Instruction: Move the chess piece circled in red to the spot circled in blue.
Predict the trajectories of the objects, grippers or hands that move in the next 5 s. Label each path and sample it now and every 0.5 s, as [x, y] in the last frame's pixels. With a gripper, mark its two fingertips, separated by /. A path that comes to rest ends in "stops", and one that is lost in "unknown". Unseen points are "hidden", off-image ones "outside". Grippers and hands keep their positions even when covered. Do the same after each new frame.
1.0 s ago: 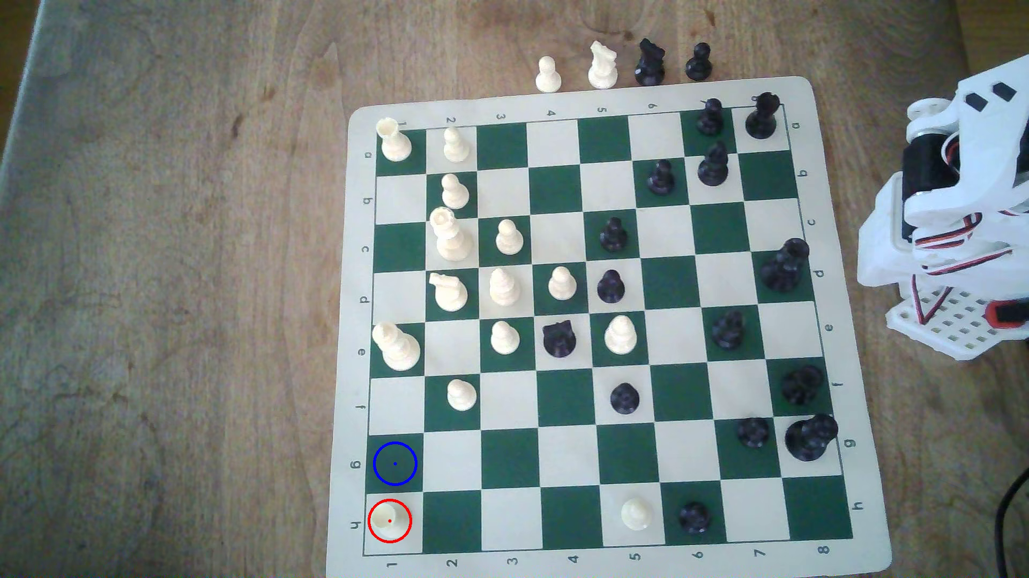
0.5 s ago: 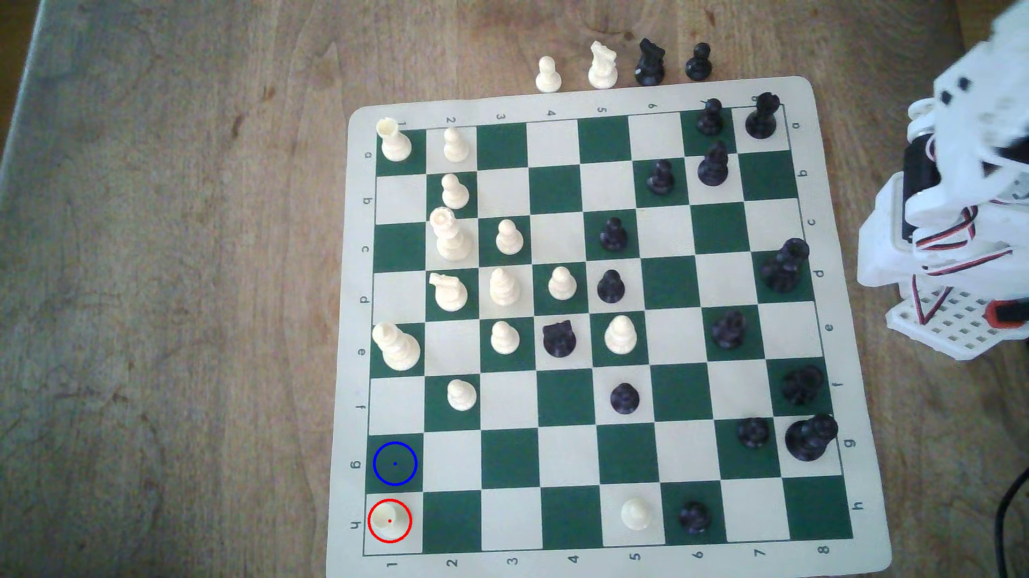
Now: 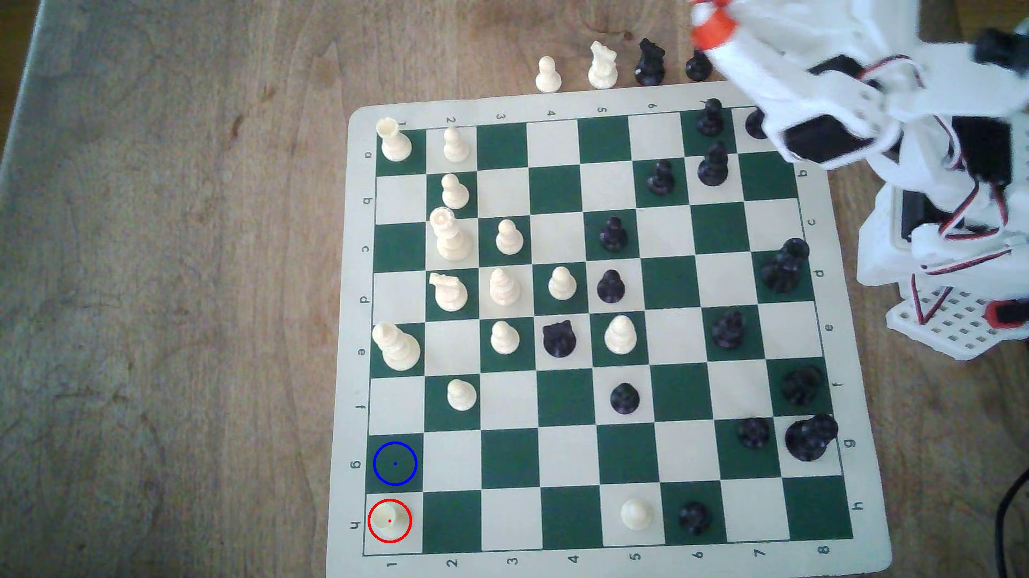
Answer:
white rook: [386, 520] [386, 520] [386, 520] [386, 520] [386, 520] [386, 520] [386, 520] [386, 520] [386, 518] [387, 482] [388, 460]
gripper: [671, 34]/[671, 34] [573, 188]/[572, 181] [488, 363]/[478, 332] [430, 470]/[419, 442] [400, 493]/[390, 464] [391, 521]/[380, 491] [384, 526]/[375, 501] [393, 532]/[387, 517] [400, 529]/[396, 518] [394, 500]/[391, 489] [394, 458]/[391, 447]

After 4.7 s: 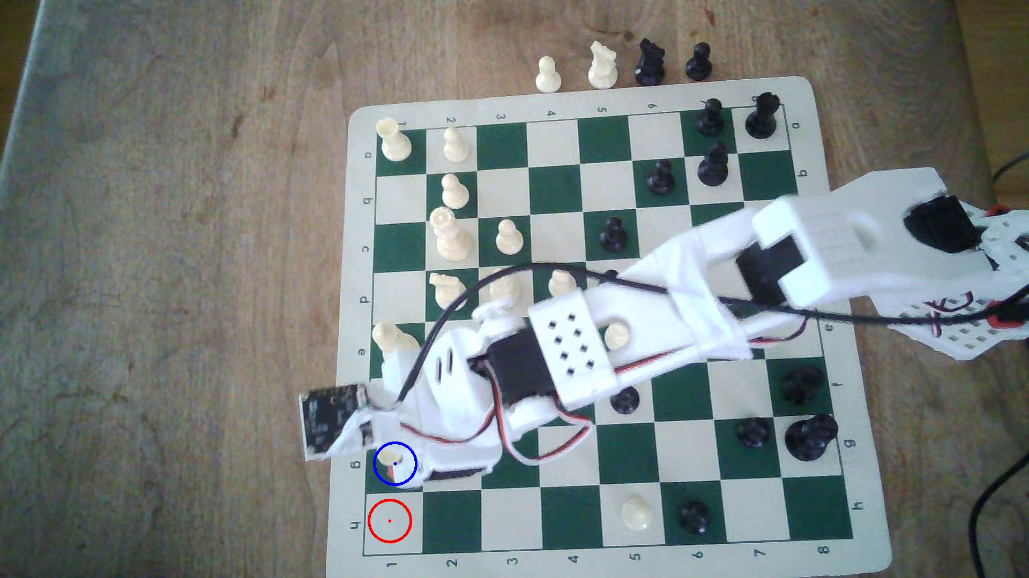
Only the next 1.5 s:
gripper: [401, 475]/[398, 464] [376, 462]/[373, 451] [390, 489]/[387, 478] [392, 479]/[389, 469]

